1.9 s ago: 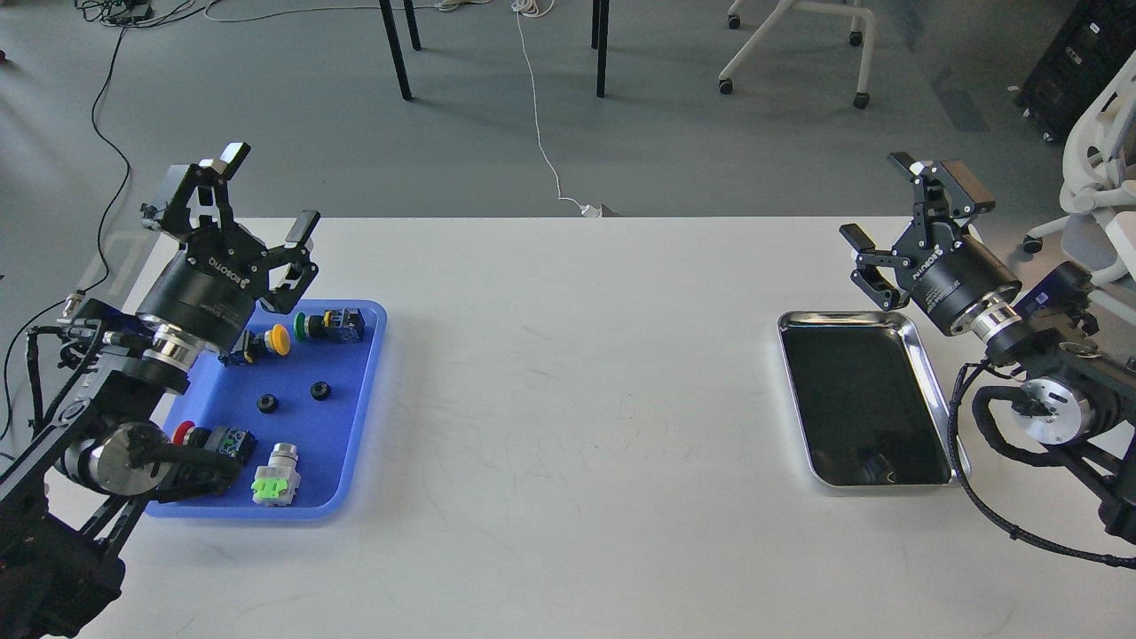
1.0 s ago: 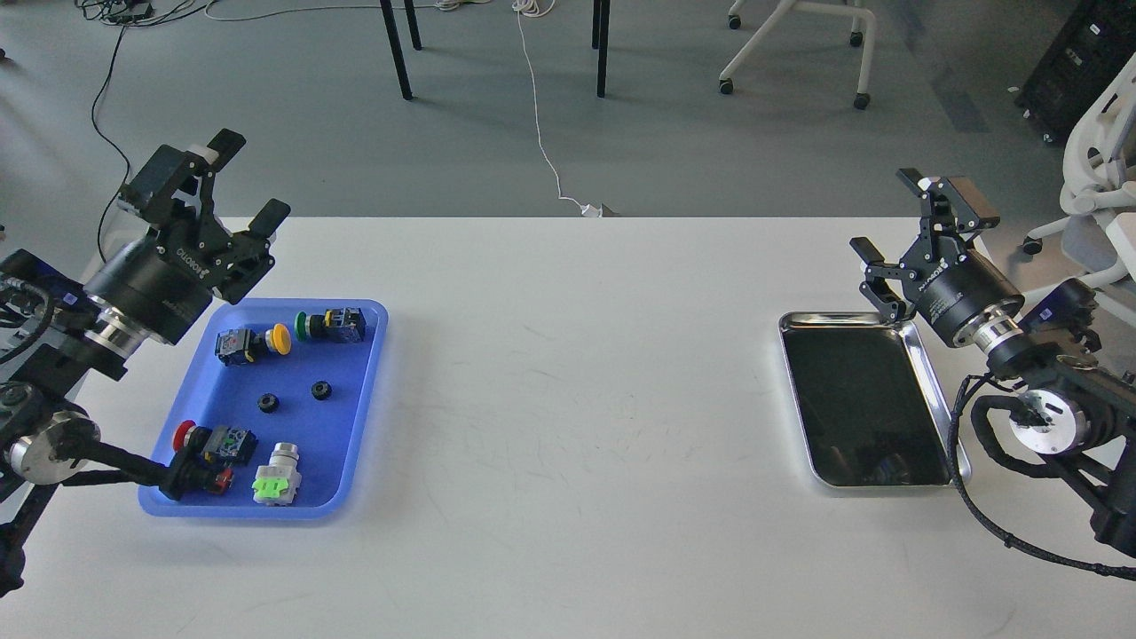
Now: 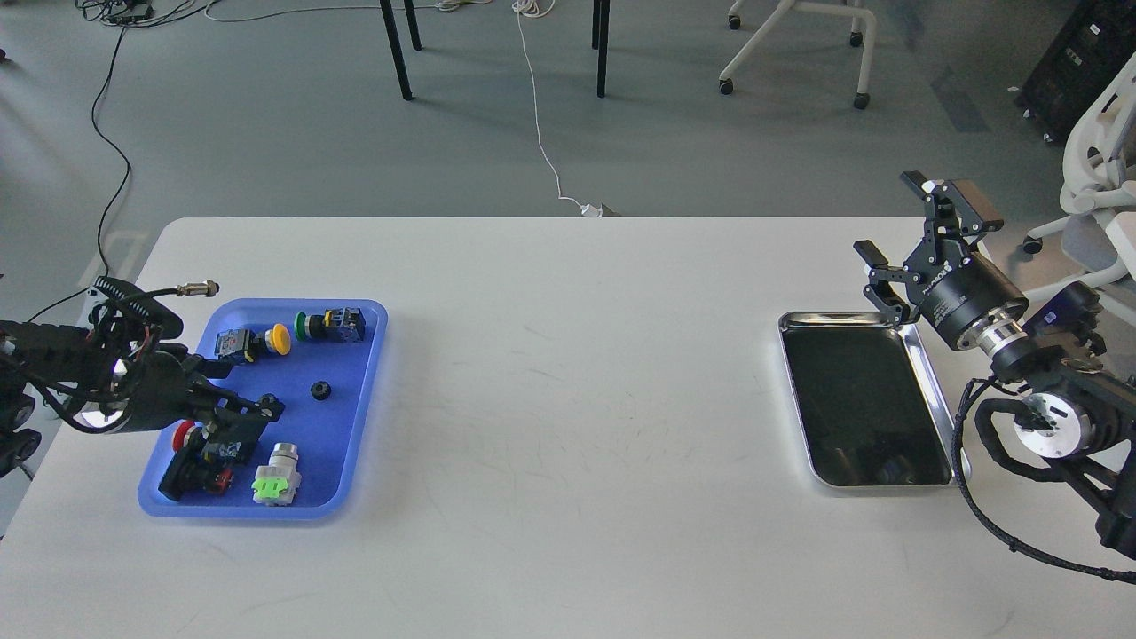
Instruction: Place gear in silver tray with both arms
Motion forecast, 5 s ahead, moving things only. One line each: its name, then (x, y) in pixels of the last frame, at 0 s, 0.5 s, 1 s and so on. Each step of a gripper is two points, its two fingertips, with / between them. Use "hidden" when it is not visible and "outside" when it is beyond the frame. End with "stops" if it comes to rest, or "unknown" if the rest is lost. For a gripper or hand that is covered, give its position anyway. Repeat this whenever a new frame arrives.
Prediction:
small black gear: (268, 403) (268, 403) (268, 403) (268, 401) (285, 374) hidden hidden hidden hidden hidden (625, 446)
robot's left gripper: (282, 408)/(234, 372) (281, 410)/(240, 383) (275, 405)/(261, 396) (273, 401)/(266, 396) (292, 366)/(285, 361) (446, 308)/(441, 299) (597, 381)/(594, 371) (656, 432)/(653, 421) (644, 447)/(641, 436) (637, 456)/(629, 428) (682, 447)/(654, 382)
robot's right gripper: (905, 175)/(860, 238) (911, 176)/(866, 239) (913, 173)/(867, 236) (916, 171)/(869, 234) (916, 170)/(870, 233) (936, 167)/(887, 229) (1038, 207)/(975, 264) (1039, 229)/(978, 285) (1013, 223)/(954, 280) (1010, 217)/(951, 274) (1015, 210)/(955, 268)

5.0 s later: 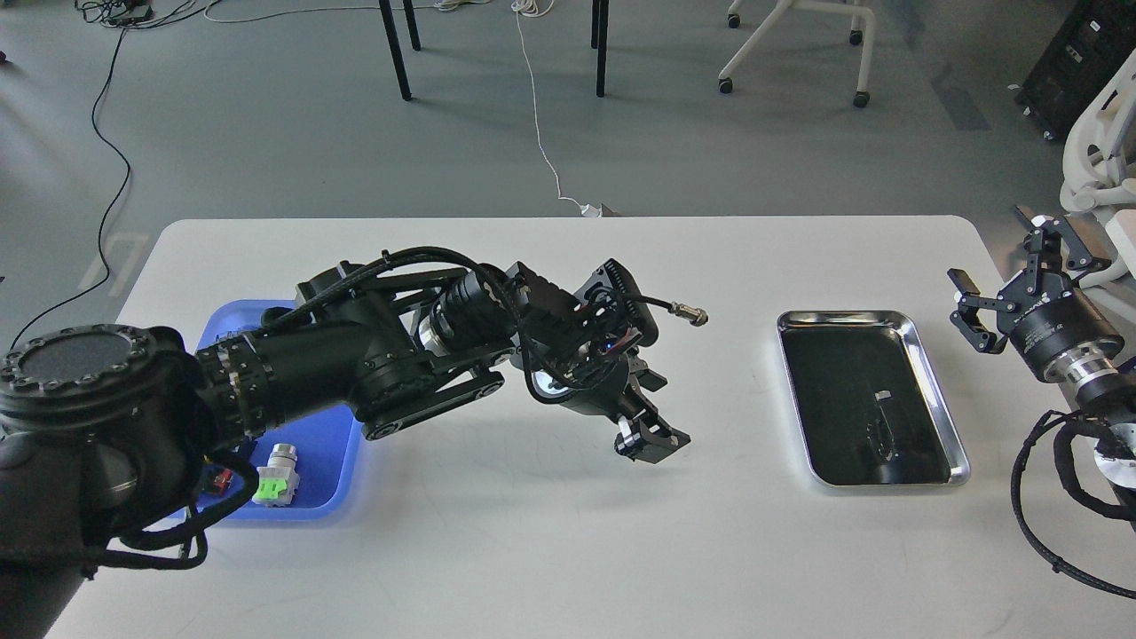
small black gear: (625, 446) (625, 446) (625, 446) (625, 446) (625, 446) (625, 446) (625, 445) (625, 441) (663, 395) (820, 352) (857, 354)
robot's left gripper: (674, 452)/(648, 387) (574, 185)/(560, 228) (336, 170)/(378, 228) (316, 166)/(364, 224) (323, 164)/(371, 222) (324, 168)/(373, 226) (324, 168)/(373, 225) (326, 168)/(375, 226) (326, 168)/(375, 226) (340, 170)/(389, 228) (339, 168)/(389, 226)
robot's right gripper: (1014, 211)/(955, 268) (955, 182)/(909, 246) (727, 230)/(749, 261) (654, 419)/(686, 367) (631, 481)/(650, 420) (615, 475)/(627, 429) (611, 469)/(620, 434) (615, 458)/(619, 442) (639, 420)/(643, 405) (813, 350)/(820, 339) (856, 370)/(865, 359)

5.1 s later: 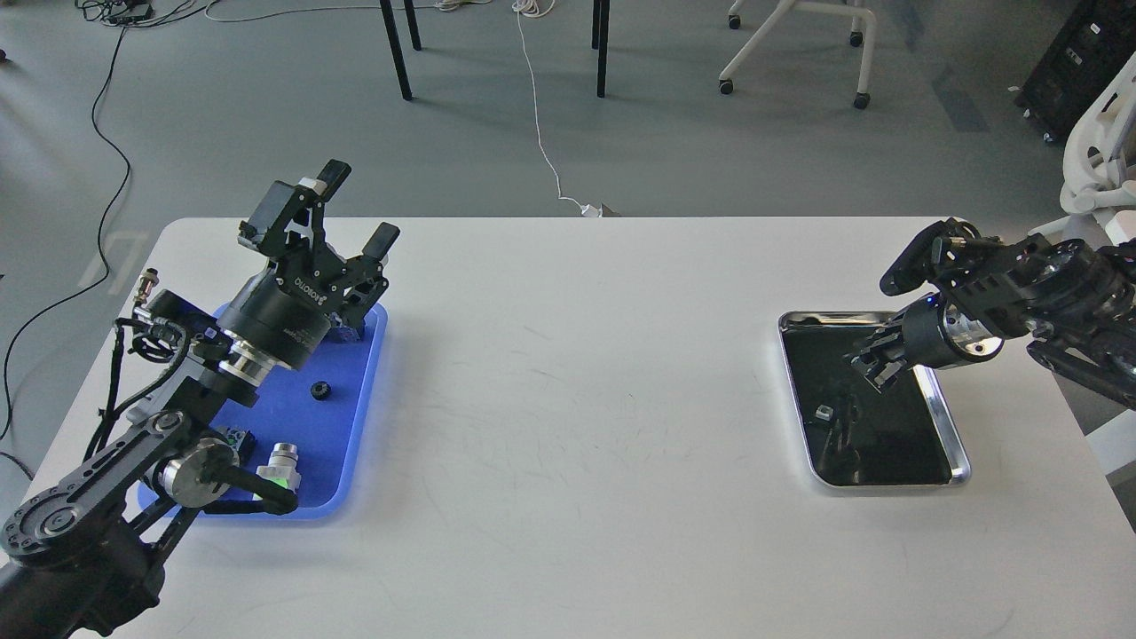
small black gear: (319, 390) (319, 390) (319, 390) (319, 390) hidden (319, 390) (319, 390) (319, 390) (319, 390) (318, 390) (335, 347)
robot's left gripper: (340, 168)/(389, 226) (339, 168)/(388, 225) (329, 165)/(378, 223) (375, 207)/(389, 255) (377, 372)/(334, 331) (339, 393)/(311, 359) (322, 393)/(301, 369) (334, 395)/(313, 372) (327, 402)/(311, 384) (317, 397)/(312, 391) (338, 353)/(333, 346)
robot's right gripper: (851, 366)/(861, 354) (842, 375)/(858, 355) (820, 348)/(866, 308) (755, 206)/(762, 260) (760, 213)/(747, 275) (768, 212)/(755, 274) stops

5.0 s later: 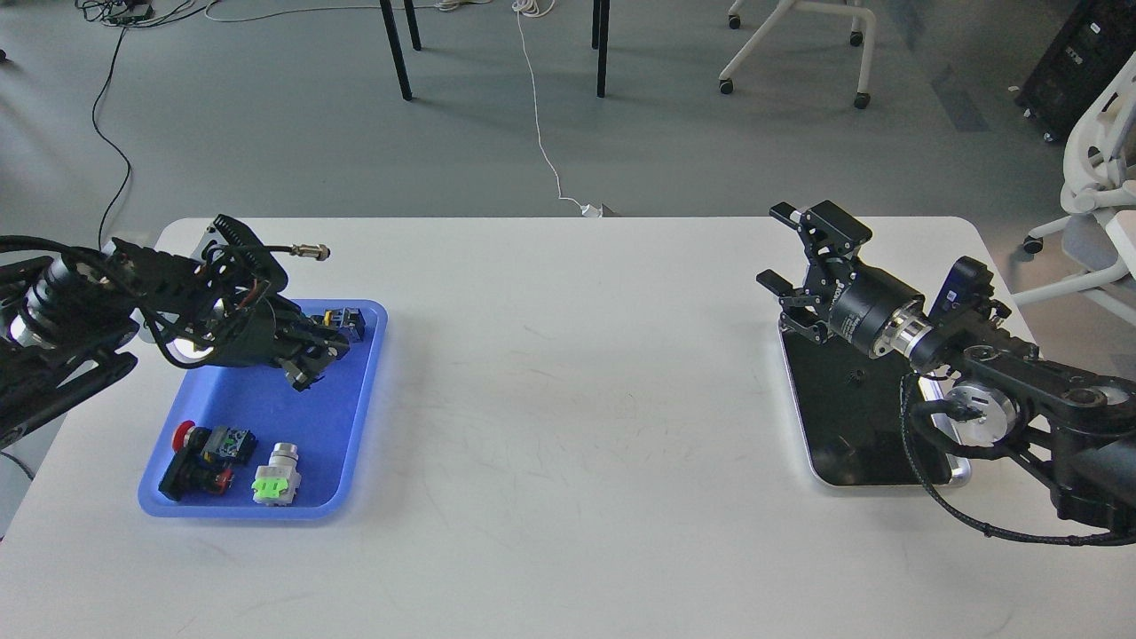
small black gear: (335, 346) hidden hidden hidden hidden (621, 438) stops
robot's left gripper: (340, 351)/(334, 344) (541, 346)/(538, 336) (610, 407)/(607, 397) (635, 434)/(631, 421) (628, 443)/(620, 421) (669, 428)/(640, 365) (564, 193)/(552, 241) (324, 144)/(374, 207) stops
robot's right gripper: (774, 210)/(761, 272) (853, 155)/(802, 219) (922, 206)/(865, 265) (923, 208)/(866, 267) (924, 207)/(867, 266) (921, 199)/(865, 259) (793, 180)/(785, 242) (601, 363)/(642, 345) (634, 462)/(654, 401) (610, 460)/(626, 414) (606, 465)/(619, 426)

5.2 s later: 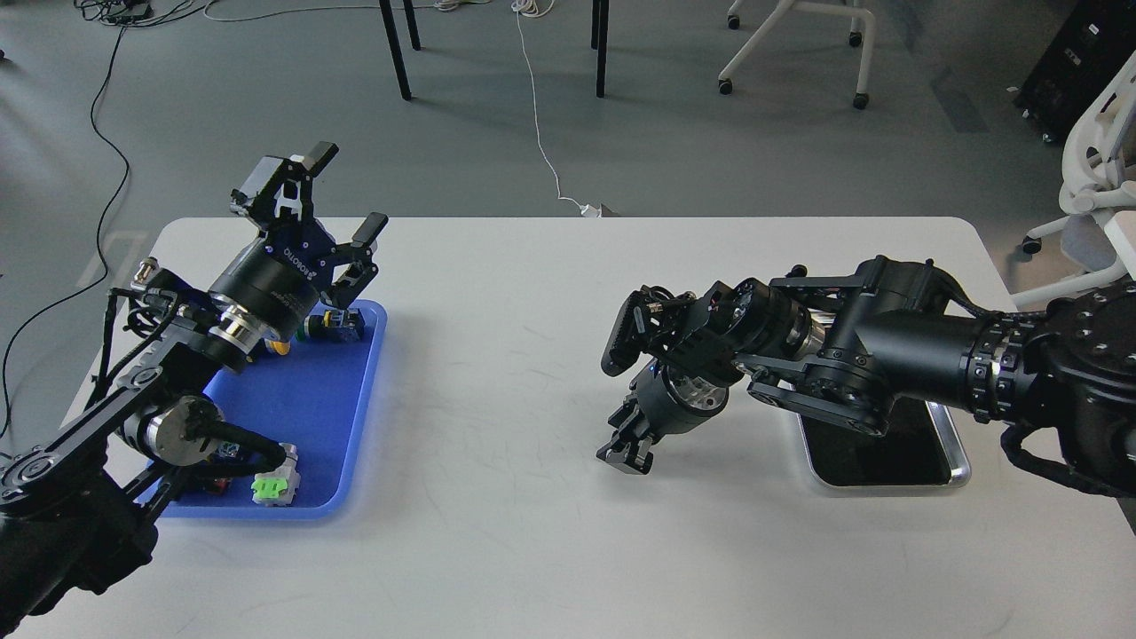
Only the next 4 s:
small black gear: (621, 438) (621, 433) (716, 359) (834, 381) (865, 410) (867, 422) (873, 431) hidden hidden
robot's left gripper: (328, 150)/(378, 214) (329, 150)/(379, 215) (334, 151)/(383, 215) (351, 154)/(400, 218) (352, 154)/(401, 218) (349, 153)/(399, 216) (352, 158)/(399, 222) (367, 223)/(410, 282) (364, 224)/(408, 284)
robot's right gripper: (608, 459)/(616, 435) (611, 450)/(615, 436) (676, 367)/(682, 353) (844, 380)/(853, 368) (859, 434)/(876, 411) (801, 376)/(843, 337) (724, 175)/(724, 234) (776, 165)/(736, 231) (775, 179)/(737, 240)

